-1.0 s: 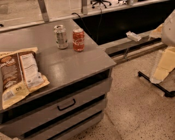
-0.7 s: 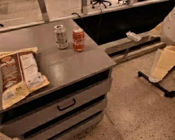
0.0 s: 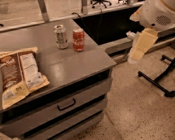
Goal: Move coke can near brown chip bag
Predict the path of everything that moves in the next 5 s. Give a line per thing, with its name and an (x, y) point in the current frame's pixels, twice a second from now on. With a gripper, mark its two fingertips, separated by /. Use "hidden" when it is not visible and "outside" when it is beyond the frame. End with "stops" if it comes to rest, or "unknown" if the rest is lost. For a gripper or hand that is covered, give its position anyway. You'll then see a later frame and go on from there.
robot gripper: (132, 62)/(131, 19) (117, 55)/(120, 16) (111, 54)/(115, 16) (110, 51)/(114, 15) (102, 42)/(109, 12) (95, 34)/(104, 11) (92, 33)/(101, 12) (89, 34)/(98, 14) (88, 39)/(95, 21) (85, 42)/(92, 22) (82, 45)/(89, 24)

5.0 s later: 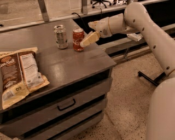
red coke can: (78, 40) (78, 40) (78, 39) (77, 37) (73, 36) (68, 38) (65, 41) (57, 50) (49, 55) (46, 58) (47, 61)
robot gripper: (82, 45)/(89, 24) (77, 43)/(83, 29) (75, 41)/(78, 33) (74, 40)/(76, 32) (71, 38)/(73, 30) (66, 41)/(69, 32) (63, 45)/(65, 35) (56, 54)/(57, 43) (49, 59)/(49, 47) (47, 61)/(45, 50) (48, 65)/(46, 54)

